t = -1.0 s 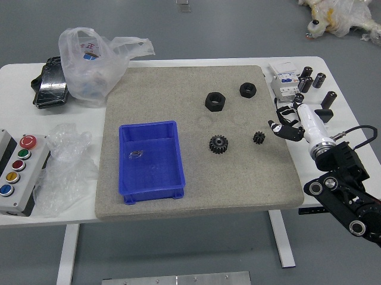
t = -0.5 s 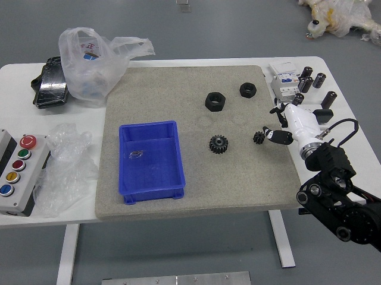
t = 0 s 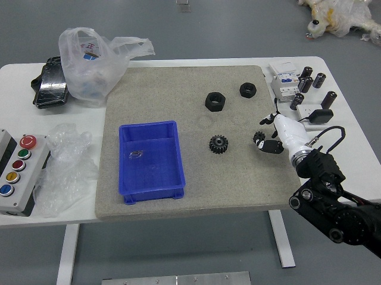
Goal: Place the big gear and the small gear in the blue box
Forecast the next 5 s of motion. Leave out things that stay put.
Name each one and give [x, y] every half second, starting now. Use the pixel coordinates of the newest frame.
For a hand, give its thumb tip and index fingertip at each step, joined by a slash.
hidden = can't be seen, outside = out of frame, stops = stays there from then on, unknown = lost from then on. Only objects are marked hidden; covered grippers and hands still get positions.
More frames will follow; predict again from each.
small black gear: [259, 138] [259, 138] [254, 134] [225, 124] [169, 131] [168, 138] [170, 138] [168, 154] [165, 146] stops
white and black robot hand: [256, 141]/[261, 123] [252, 145]/[257, 130] [252, 140]/[253, 127] [223, 130]/[223, 116] [169, 138]/[165, 122] [168, 145]/[164, 131] [171, 145]/[166, 131] [169, 152]/[164, 126] [204, 128]/[204, 103] [203, 149]/[212, 120] [208, 156]/[215, 132]

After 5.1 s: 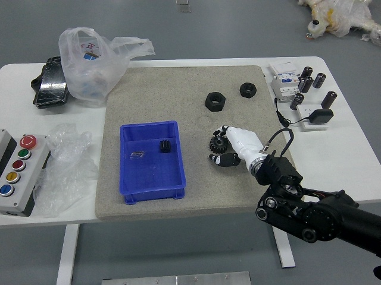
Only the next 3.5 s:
small black gear: [165, 146] [165, 146] [165, 146] [164, 145] [157, 139] [150, 140] stops
big black gear: [218, 144] [220, 140] [188, 128] [156, 141] [132, 160] stops
white and black robot hand: [210, 156]/[214, 134] [218, 148]/[217, 129] [187, 138]/[183, 116] [162, 147]/[155, 123] [164, 139]/[158, 112] [194, 113]/[195, 86] [235, 97]/[242, 75] [262, 99]/[266, 85]

